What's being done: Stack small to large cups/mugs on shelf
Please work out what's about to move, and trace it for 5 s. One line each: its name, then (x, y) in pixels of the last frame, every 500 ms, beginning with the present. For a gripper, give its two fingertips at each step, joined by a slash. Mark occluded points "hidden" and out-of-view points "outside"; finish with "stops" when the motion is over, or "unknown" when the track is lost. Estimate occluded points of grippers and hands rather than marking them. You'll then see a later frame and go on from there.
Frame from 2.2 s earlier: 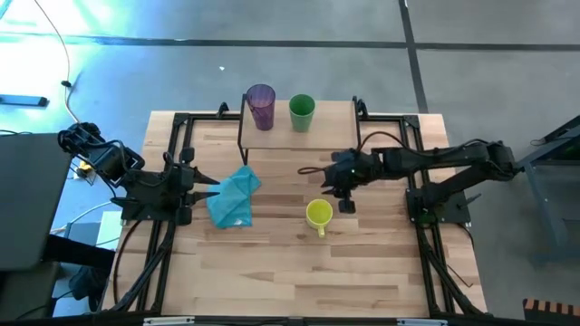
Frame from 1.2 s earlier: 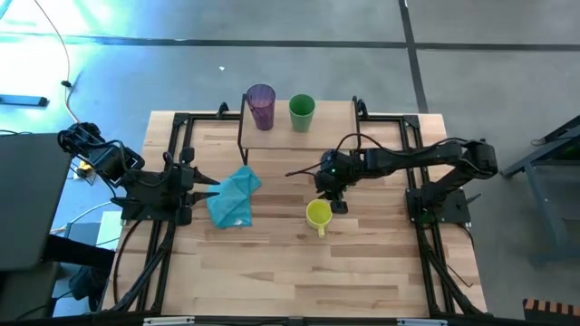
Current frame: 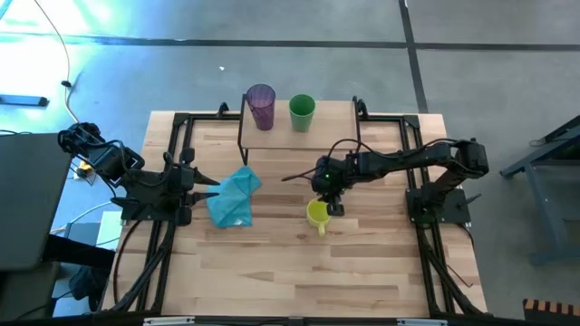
yellow mug: (319, 215) (319, 213) (321, 212) (324, 209) (326, 202) (331, 191) (335, 180) (339, 168) (339, 149) (340, 135) (341, 124)
robot's right gripper: (318, 200)/(317, 196) (318, 202)/(317, 197) (319, 200)/(318, 197) (323, 196)/(323, 196) (324, 190)/(324, 190) (328, 180)/(328, 180) (334, 166)/(334, 166) (338, 153)/(338, 153) (338, 137)/(338, 137) (342, 114)/(342, 114) (340, 109)/(340, 109)

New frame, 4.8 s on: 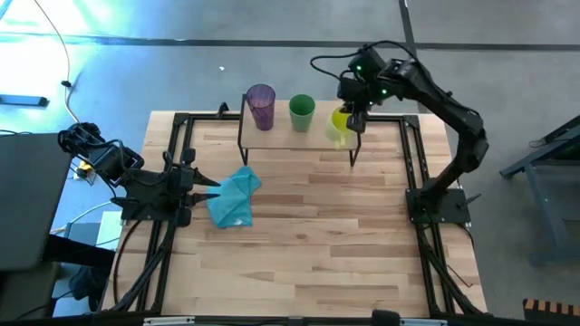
yellow mug: (341, 127) (342, 119) (338, 115) stops
robot's right gripper: (340, 111)/(340, 111) (342, 105)/(342, 105) (337, 102)/(337, 102) (338, 102)/(338, 102) (334, 101)/(334, 101) (335, 102)/(335, 102) stops

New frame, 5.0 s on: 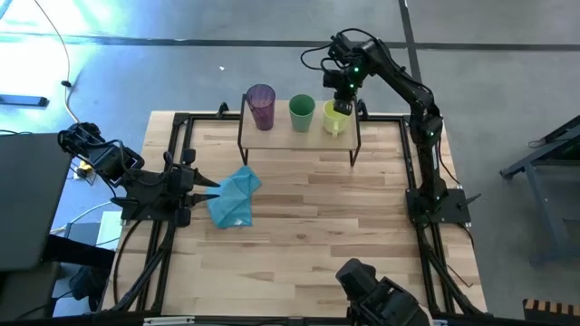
robot's right gripper: (335, 106)/(335, 106) (334, 107)/(335, 105) (334, 107)/(335, 105) (332, 108)/(333, 104) (332, 109)/(334, 103) (334, 111)/(335, 104) (337, 107)/(339, 100) (342, 104)/(343, 96) (350, 102)/(351, 92) (362, 104)/(365, 96) (364, 111)/(365, 101)

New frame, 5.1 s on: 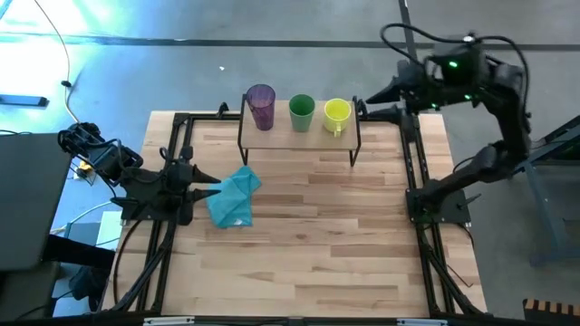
robot's left gripper: (221, 183)/(221, 191) (222, 181)/(222, 189) (224, 179)/(225, 188) (220, 164)/(221, 173) (205, 152)/(206, 161) (181, 145)/(181, 153) (182, 163)/(181, 173) (195, 175)/(195, 184) (215, 187)/(214, 195) (223, 189)/(221, 196) (226, 189)/(224, 197)
robot's right gripper: (366, 114)/(366, 103) (379, 130)/(378, 116) (374, 149)/(373, 136) (382, 157)/(381, 144) (384, 159)/(384, 147) (378, 162)/(379, 149) (371, 162)/(371, 150) (368, 163)/(369, 150) (367, 164)/(367, 151) (365, 166)/(365, 154) (362, 169)/(362, 157)

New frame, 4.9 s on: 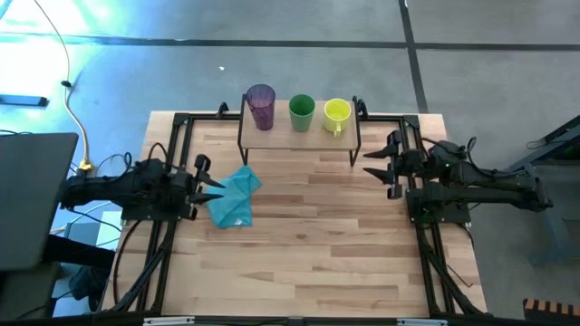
robot's right gripper: (363, 168)/(363, 156) (362, 169)/(362, 158) (363, 169)/(363, 157) (363, 169)/(363, 157) (370, 170)/(371, 158) (373, 173)/(374, 162) (376, 175)/(377, 164) (376, 179)/(377, 168) (379, 179)/(380, 167) (374, 187)/(373, 176) (374, 194)/(373, 183)

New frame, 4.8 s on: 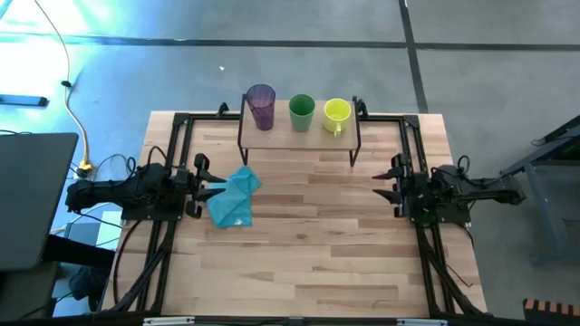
robot's right gripper: (373, 190)/(372, 178) (372, 193)/(371, 182) (365, 191)/(365, 181) stops

